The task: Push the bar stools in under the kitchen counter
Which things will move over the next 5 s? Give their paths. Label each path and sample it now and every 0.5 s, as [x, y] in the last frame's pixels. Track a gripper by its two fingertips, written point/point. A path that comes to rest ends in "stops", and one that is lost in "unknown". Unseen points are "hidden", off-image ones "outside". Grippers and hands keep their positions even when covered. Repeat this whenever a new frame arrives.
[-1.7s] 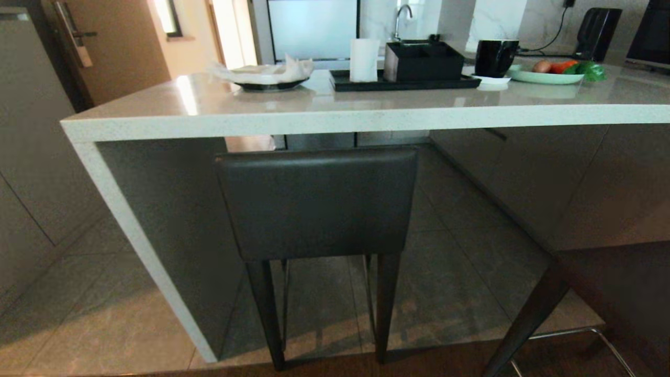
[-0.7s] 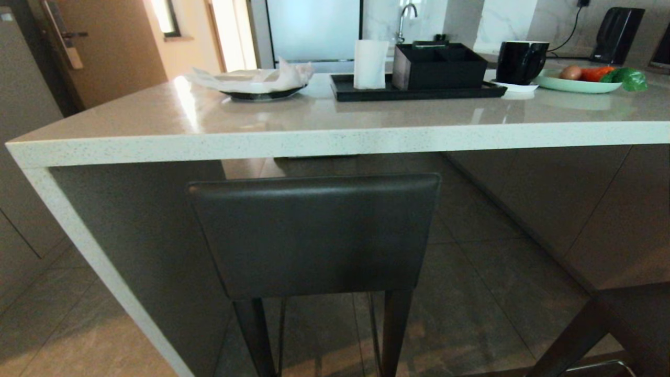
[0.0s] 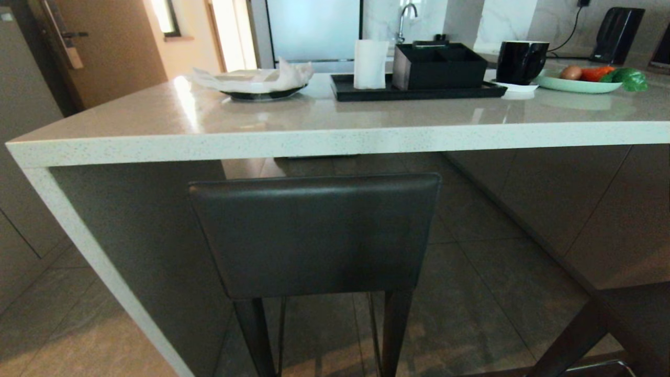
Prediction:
robot's left gripper: outside outside outside outside outside outside outside outside outside [18, 301]/[91, 315] [138, 233]/[186, 241]
robot's right gripper: outside outside outside outside outside outside outside outside outside [651, 345]/outside [556, 262]/[605, 247]

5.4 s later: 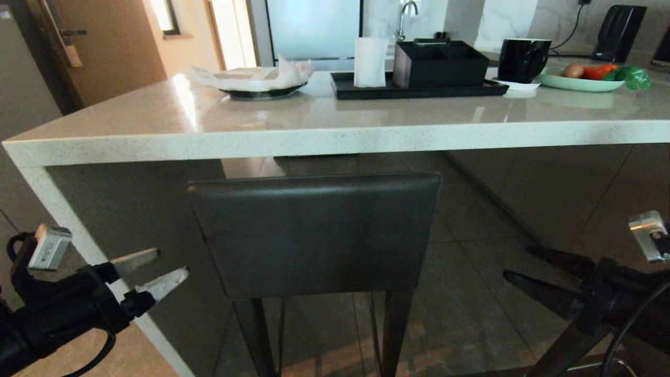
dark leather bar stool: [319, 260] [319, 260] [319, 260] [319, 260] [319, 260] [317, 260] [317, 255] [321, 244] [325, 237] stops
robot's left gripper: [164, 238]/[193, 258] [185, 221]/[202, 244] [197, 216]/[208, 241] [207, 212]/[216, 239] [219, 208]/[227, 234] [219, 210]/[227, 235] [220, 213]/[228, 237] [227, 220]/[234, 246] [215, 207]/[226, 229] [213, 167]/[221, 186] [248, 181]/[249, 200]
robot's right gripper: [510, 261]/[532, 235] [477, 254]/[490, 226] [452, 242]/[460, 212] [435, 231]/[443, 202] [416, 228]/[424, 199] [396, 233]/[404, 202] [393, 233]/[402, 203] stops

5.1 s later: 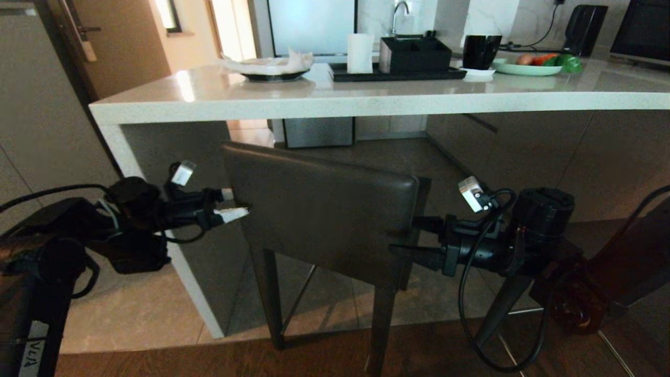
dark leather bar stool: [326, 237] [326, 238] [336, 251] [329, 260] [325, 265] [319, 263] stops
robot's left gripper: [253, 180]/[254, 200] [263, 181]/[263, 201] [271, 202]/[268, 227] [268, 209]/[265, 238] [248, 223]/[248, 254] [247, 227]/[246, 259] [248, 225]/[247, 258] [248, 226]/[248, 258] [237, 225]/[243, 253] [195, 235]/[206, 256] [165, 252]/[170, 284]
robot's right gripper: [393, 237]/[403, 208] [390, 239]/[401, 211] [389, 234]/[403, 207] [387, 238]/[401, 209] [387, 241]/[402, 212] [385, 243]/[400, 213] [383, 243]/[399, 213] [383, 244]/[398, 214] [389, 245]/[404, 215] [429, 245]/[444, 217] [485, 258]/[494, 221]

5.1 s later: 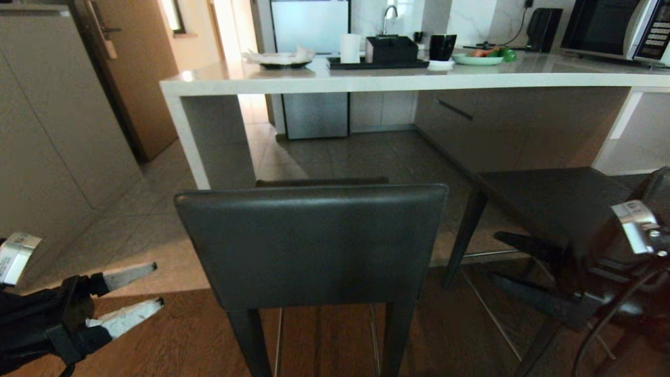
robot's left gripper: [161, 252]/[166, 288] [95, 240]/[93, 288] [2, 256]/[29, 268] [37, 307]/outside outside outside outside outside outside outside outside
robot's right gripper: [495, 261]/[502, 221] [588, 253]/[596, 220] [644, 266]/outside outside outside outside outside outside outside outside outside

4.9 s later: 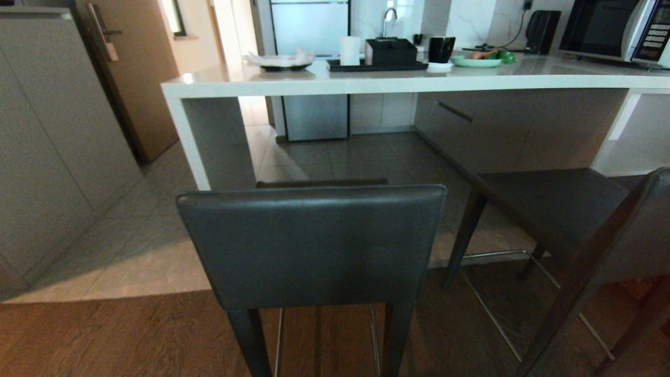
dark leather bar stool: [317, 265] [317, 265] [317, 265] [317, 265] [317, 265] [317, 265] [317, 265] [317, 265] [317, 265] [315, 266] [296, 266]

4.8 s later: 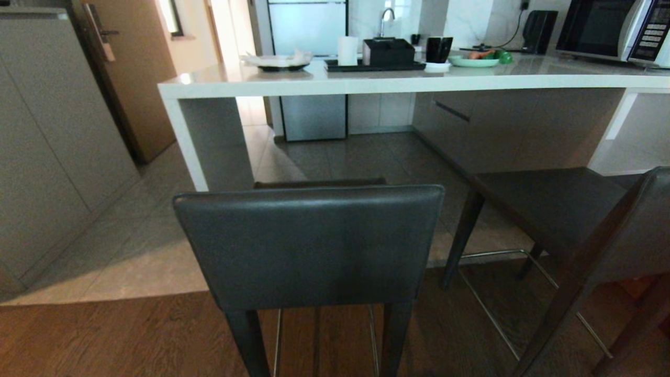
dark leather bar stool: [314, 266] [269, 266] [223, 266] [177, 265] [145, 263] [124, 261] [108, 259] [95, 256] [92, 258] [83, 269] [80, 275]

